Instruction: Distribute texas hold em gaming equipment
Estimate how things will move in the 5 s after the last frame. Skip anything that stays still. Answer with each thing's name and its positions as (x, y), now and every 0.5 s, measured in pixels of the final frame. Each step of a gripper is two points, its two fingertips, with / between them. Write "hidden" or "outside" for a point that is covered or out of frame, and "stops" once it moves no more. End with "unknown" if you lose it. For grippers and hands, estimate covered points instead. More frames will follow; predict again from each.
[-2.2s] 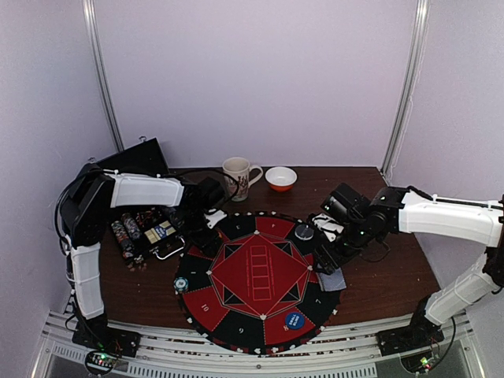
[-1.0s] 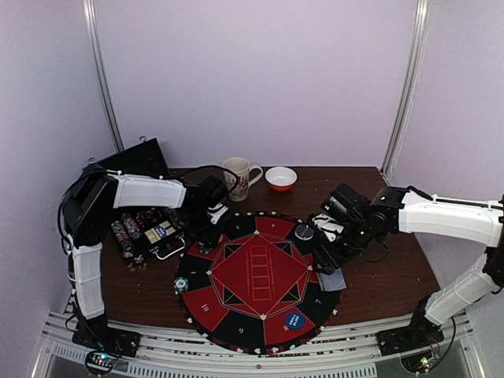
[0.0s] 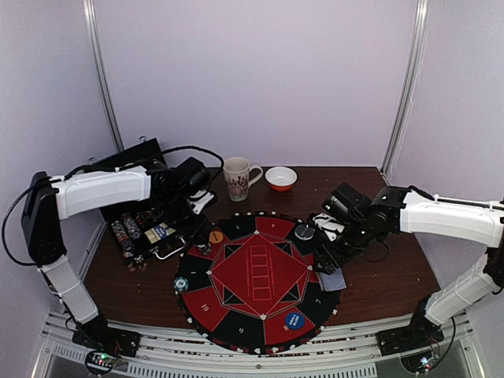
green and white poker chip: (181, 283) hidden hidden hidden hidden hidden hidden hidden (267, 329) stops
green and white poker chip: (181, 286) hidden hidden hidden hidden (192, 292) stops
left gripper: (194, 240)/(205, 243) (177, 285)/(188, 289) (177, 290)/(187, 294) (176, 288)/(185, 291) (185, 297)/(194, 300) (242, 319)/(253, 319) (257, 333)/(271, 332) (258, 337)/(273, 336) (255, 331)/(271, 330) (218, 308)/(233, 309) (183, 289)/(196, 293)
right gripper: (317, 268)/(330, 273) (317, 268)/(330, 273) (317, 268)/(331, 273) (317, 268)/(331, 273) (317, 268)/(331, 273) (320, 264)/(333, 270) (327, 253)/(338, 260) (328, 253)/(339, 260) (328, 252)/(338, 259) stops

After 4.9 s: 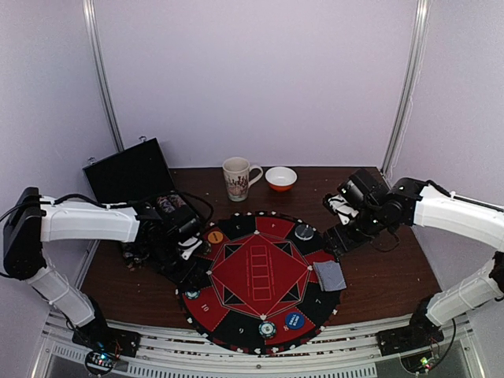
green and white poker chip: (192, 292) (192, 292) hidden hidden hidden hidden hidden hidden hidden (267, 328) (267, 328)
left gripper: (183, 288)/(196, 292) (183, 291)/(196, 295) (185, 294)/(197, 298) (189, 297)/(200, 299) (200, 302)/(212, 303) (232, 317)/(243, 316) (254, 329)/(266, 328) (259, 332)/(271, 331) (256, 332)/(272, 330) (251, 312)/(269, 308) (226, 250)/(242, 240)
right gripper: (325, 249)/(336, 257) (325, 250)/(336, 258) (324, 251)/(336, 259) (324, 251)/(335, 259) (324, 251)/(335, 259) (324, 251)/(335, 259) (325, 251)/(337, 258) (327, 252)/(338, 259) (327, 253)/(338, 261) (326, 256)/(336, 265) (321, 267)/(328, 281)

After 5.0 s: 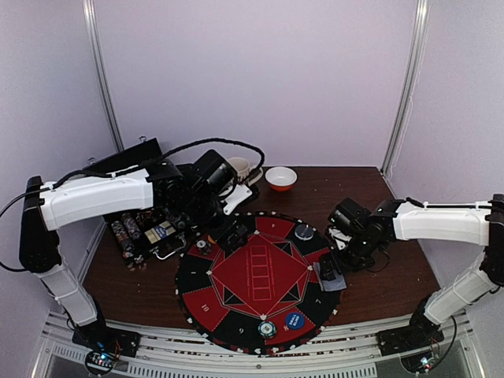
deck of blue-backed cards: (330, 276) (331, 277) (328, 276) (274, 283) (247, 294) (246, 295) (246, 295) (246, 295) (246, 295) (245, 292) (247, 271)
left gripper: (227, 250)/(243, 241) (221, 242)/(237, 232) (217, 242)/(234, 232) (184, 230)/(200, 222) (168, 222)/(184, 215) (182, 201)/(203, 192) (217, 268)/(252, 249) (233, 304)/(273, 280) (235, 305)/(271, 285) (235, 303)/(267, 286) (234, 282)/(267, 265)
right gripper: (322, 266)/(328, 280) (315, 272)/(324, 287) (315, 269)/(325, 284) (261, 281)/(277, 294) (234, 304)/(252, 310) (236, 281)/(262, 288) (277, 256)/(301, 266) (295, 247)/(317, 259) (295, 247)/(317, 259) (300, 241)/(319, 252) (294, 225)/(307, 235)

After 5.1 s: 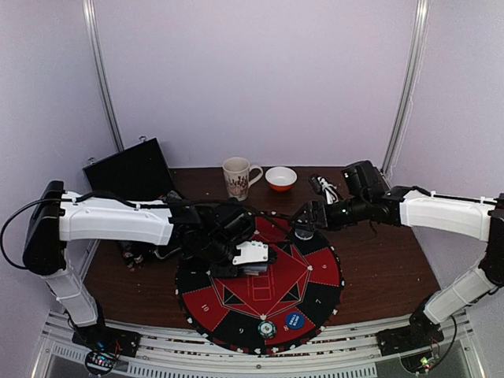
deck of blue-backed cards: (247, 265) (247, 248) (247, 238) (247, 239) (247, 241) (247, 243) (245, 241) (243, 241) stops
left gripper: (234, 276)/(268, 258) (232, 260)/(265, 241) (232, 251)/(264, 231) (232, 252)/(263, 231) (234, 255)/(262, 233) (234, 255)/(262, 234) (233, 254)/(261, 232) (232, 254)/(259, 232) (230, 252)/(257, 231) stops
right gripper: (291, 221)/(302, 231) (270, 224)/(277, 236) (257, 225)/(260, 239) (255, 225)/(258, 239) (256, 228)/(260, 241) (257, 229)/(261, 242) (257, 224)/(260, 237) (257, 222)/(259, 235) (255, 221)/(257, 234) (255, 223)/(257, 235) (257, 226)/(259, 234)

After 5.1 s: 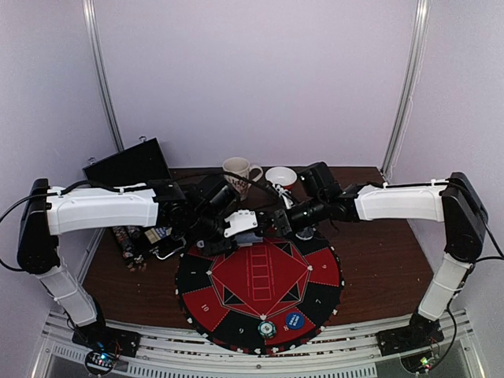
deck of blue-backed cards: (241, 238) (240, 237) (238, 236) (233, 230) (227, 226) (224, 225) (225, 221) (219, 213) (216, 193) stops
blue-backed playing card: (246, 235) (248, 234) (256, 229) (277, 224) (297, 226) (307, 237) (307, 234) (305, 222) (299, 218) (296, 220) (269, 234)
left gripper: (230, 250)/(256, 228) (228, 250)/(254, 226) (225, 248)/(253, 223) (222, 243)/(247, 218) (217, 240)/(239, 214) (214, 240)/(236, 213) (216, 236)/(237, 208) (211, 230)/(230, 200) (208, 211)/(226, 180) stops
right gripper: (257, 227)/(259, 234) (261, 230)/(262, 233) (268, 226)/(269, 228) (289, 221)/(290, 223) (309, 222)/(310, 224) (318, 232)/(318, 234) (319, 229)/(319, 231) (317, 219)/(318, 221) (311, 215)/(312, 218) (307, 216)/(308, 219) (280, 230)/(281, 232)

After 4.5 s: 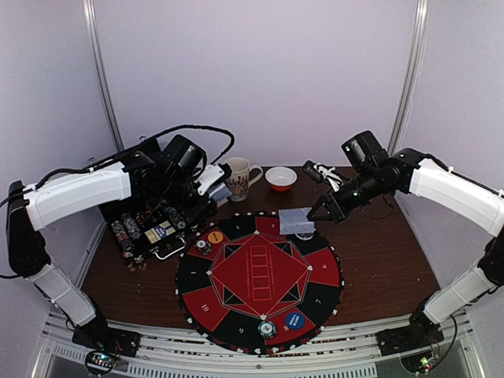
deck of blue-backed cards: (217, 192) (213, 191) (208, 190) (201, 191) (197, 192) (199, 193) (213, 207) (220, 211) stops
blue-backed playing card: (296, 220) (266, 236) (243, 236) (235, 217) (228, 223) stops
left gripper: (209, 210)/(228, 179) (205, 209)/(223, 177) (200, 209)/(218, 176) (194, 209)/(211, 176) (190, 209)/(207, 177) (191, 209)/(210, 178) (202, 220)/(225, 193) (207, 223)/(232, 197) stops
right gripper: (307, 217)/(308, 219) (277, 231)/(278, 233) (252, 233)/(253, 235) (242, 220)/(243, 223) (235, 224)/(237, 228) (232, 194)/(238, 206) (237, 185)/(243, 198) (234, 191)/(237, 203) (226, 200)/(231, 209) (231, 202)/(233, 209) (238, 203)/(239, 206)

